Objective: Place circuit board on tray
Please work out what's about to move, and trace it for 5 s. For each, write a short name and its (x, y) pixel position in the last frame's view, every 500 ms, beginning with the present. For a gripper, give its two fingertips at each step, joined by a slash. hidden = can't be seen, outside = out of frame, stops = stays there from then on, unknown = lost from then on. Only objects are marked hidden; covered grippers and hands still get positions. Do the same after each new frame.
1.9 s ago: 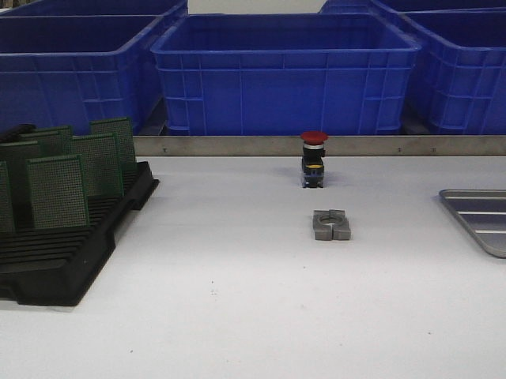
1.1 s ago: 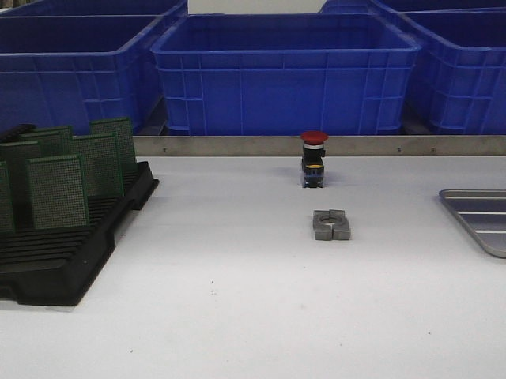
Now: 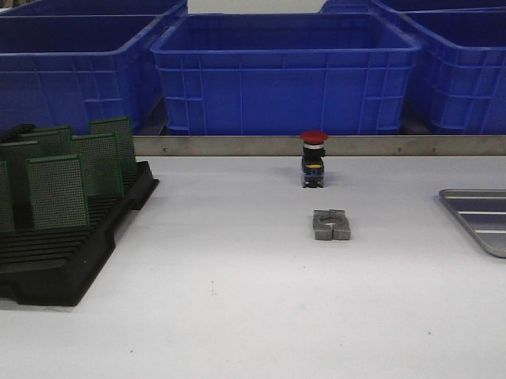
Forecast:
green perforated circuit board: (58, 192) (58, 192) (58, 192) (58, 192) (58, 192) (56, 192) (59, 177) (67, 122) (159, 49) (227, 28) (235, 28)
robot's left gripper: outside outside outside (30, 111)/(34, 127) (59, 163)/(54, 182) (64, 197)/(60, 214) (58, 204)/(57, 206) (64, 143)/(64, 144) (173, 32)/(173, 32) (251, 30)/(251, 30) (252, 30)/(252, 30)

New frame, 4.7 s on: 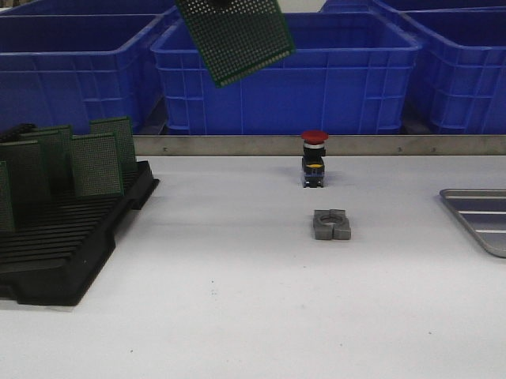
green perforated circuit board: (234, 28) (235, 28) (236, 28) (236, 28) (238, 28) (243, 26) (262, 24) (280, 22) (400, 67) (484, 150) (502, 178)
robot's left gripper: (251, 30)/(251, 30) (252, 30)/(252, 30) (252, 29)/(253, 29) (252, 29)/(253, 29) (252, 29)/(253, 29) (258, 25)/(258, 25) (257, 27)/(258, 28) (257, 21)/(265, 27) stops
robot's right gripper: outside outside outside outside (304, 1)/(322, 12) (236, 34)/(254, 41) (245, 43)/(246, 43) (258, 37)/(259, 37) (451, 71)/(451, 72) outside outside

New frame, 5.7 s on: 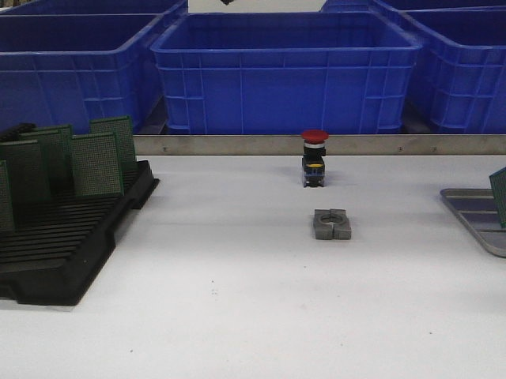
green perforated circuit board: (502, 197) (495, 211) (492, 224) stops
green perforated circuit board: (96, 165) (96, 165) (96, 165) (96, 165) (96, 165) (96, 165) (96, 165) (96, 165) (93, 165) (89, 165) (98, 121)
robot's left gripper: (257, 20)/(266, 27) (257, 20)/(266, 27) (257, 20)/(266, 27) (249, 23)/(256, 32) (99, 18)/(82, 52) (65, 83)/(51, 113) (100, 126)/(90, 156) (104, 156)/(93, 185) (102, 163)/(96, 178) (97, 171)/(96, 172) (98, 131)/(97, 131)
robot's right gripper: outside outside (500, 208)/outside outside stops

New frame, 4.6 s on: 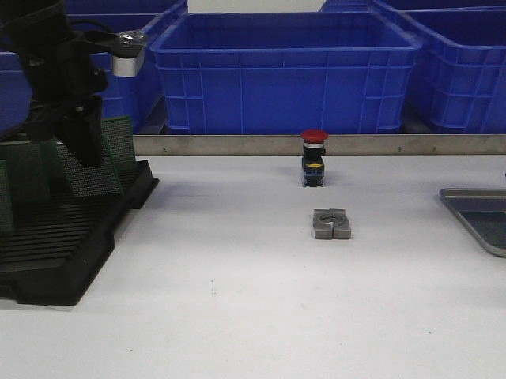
green perforated circuit board: (89, 165) (100, 110) (178, 13) (275, 63) (274, 74) (274, 77) (274, 77) (274, 77) (285, 75) (364, 79) (503, 139)
robot's left gripper: (96, 171)/(95, 172) (108, 115)/(108, 116) (185, 10)/(185, 11) (298, 69)/(298, 70) (294, 89)/(294, 89) (296, 89)/(296, 89) (296, 89)/(296, 89) (297, 88)/(297, 89) (293, 82)/(302, 94) (291, 76)/(309, 98) (291, 78)/(307, 100)
robot's right gripper: (504, 185)/outside (504, 185)/outside (504, 185)/outside (502, 181)/outside (466, 76)/(477, 101) (359, 69)/(363, 81) (296, 87)/(301, 90) (288, 92)/(291, 92) (289, 93)/(289, 93) (384, 84)/(385, 85) outside

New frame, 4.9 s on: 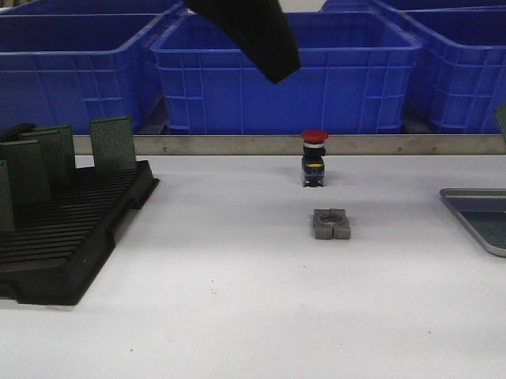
green perforated circuit board: (504, 126) (502, 192) (501, 202) (494, 223) (493, 227) stops
robot's left gripper: (291, 78)/(307, 100) (291, 78)/(307, 100) (290, 78)/(307, 100) (290, 78)/(307, 100) (290, 78)/(308, 99) outside outside outside outside stops
robot's right gripper: outside outside outside outside outside (470, 83)/(498, 103) (474, 4)/outside outside outside stops

